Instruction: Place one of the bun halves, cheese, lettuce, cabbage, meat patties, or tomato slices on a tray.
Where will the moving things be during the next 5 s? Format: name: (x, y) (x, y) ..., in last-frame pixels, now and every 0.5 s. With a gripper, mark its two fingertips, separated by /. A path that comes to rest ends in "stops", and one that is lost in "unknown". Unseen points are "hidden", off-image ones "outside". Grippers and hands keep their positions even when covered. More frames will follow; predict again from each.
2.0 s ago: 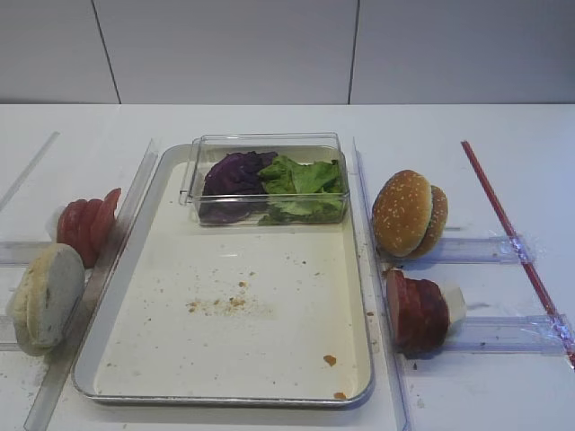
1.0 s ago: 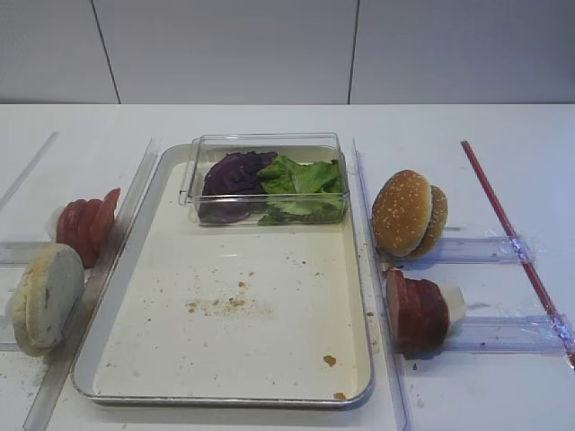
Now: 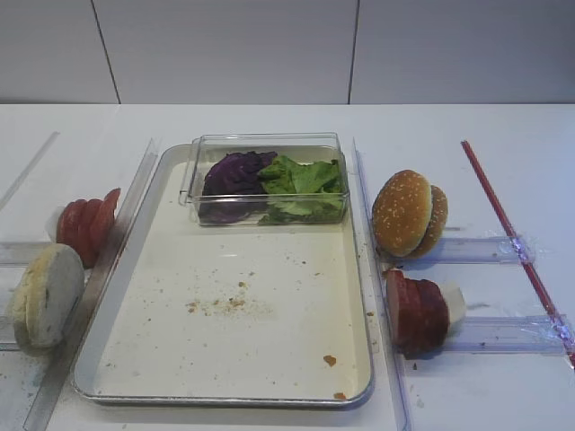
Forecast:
pale bun half: (55, 295) (55, 295) (55, 295) (55, 295) (56, 295) (57, 295) (59, 295) (60, 295) (59, 295) (59, 291) (59, 284)
robot's left gripper: outside outside outside/(33, 258) (17, 283)/(65, 282) (35, 269)/(81, 267) (40, 275)/(84, 273) (47, 277)/(79, 275) (44, 275)/(63, 275) (48, 275)/(56, 274) (51, 275)/(58, 275) (45, 261)/(52, 260)

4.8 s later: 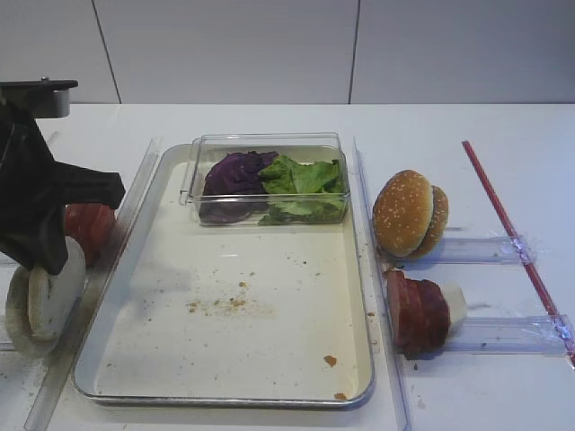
pale bun half: (57, 287) (62, 278) (97, 274) (157, 282) (220, 295) (236, 281) (239, 285) (239, 285) (238, 285) (232, 290) (230, 292)
robot's left gripper: (47, 267)/(54, 266) (43, 253)/(51, 252) (76, 252)/(83, 251) (133, 251)/(139, 250) (203, 276)/(209, 274) (217, 261)/(221, 258) (223, 268)/(226, 266) (222, 265)/(226, 263) (218, 265)/(227, 260) (205, 274)/(224, 264) (195, 279)/(220, 267)

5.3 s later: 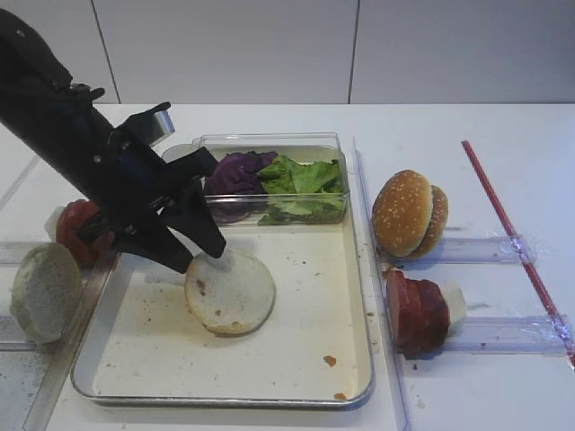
pale bun half: (230, 292) (227, 295) (224, 299) stops
robot's left gripper: (194, 268)/(220, 255) (178, 262)/(206, 251) (168, 236)/(199, 230) (137, 218)/(170, 214) (101, 195)/(136, 194) (31, 174)/(67, 171) outside/(9, 173) outside outside outside outside

